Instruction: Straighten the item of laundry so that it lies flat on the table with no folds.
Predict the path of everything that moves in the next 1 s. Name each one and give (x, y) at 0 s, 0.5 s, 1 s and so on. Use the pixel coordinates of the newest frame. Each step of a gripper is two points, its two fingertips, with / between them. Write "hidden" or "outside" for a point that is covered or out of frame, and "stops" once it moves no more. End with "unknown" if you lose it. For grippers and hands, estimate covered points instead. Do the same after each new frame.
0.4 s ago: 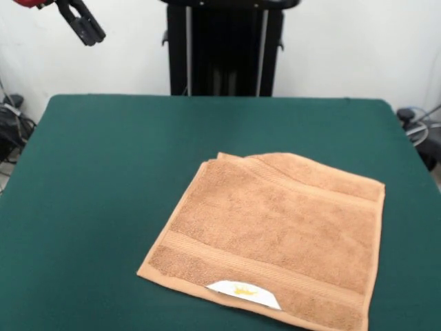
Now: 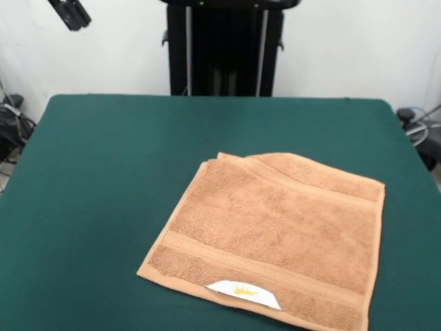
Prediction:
gripper: (83, 26)/(83, 26) outside outside

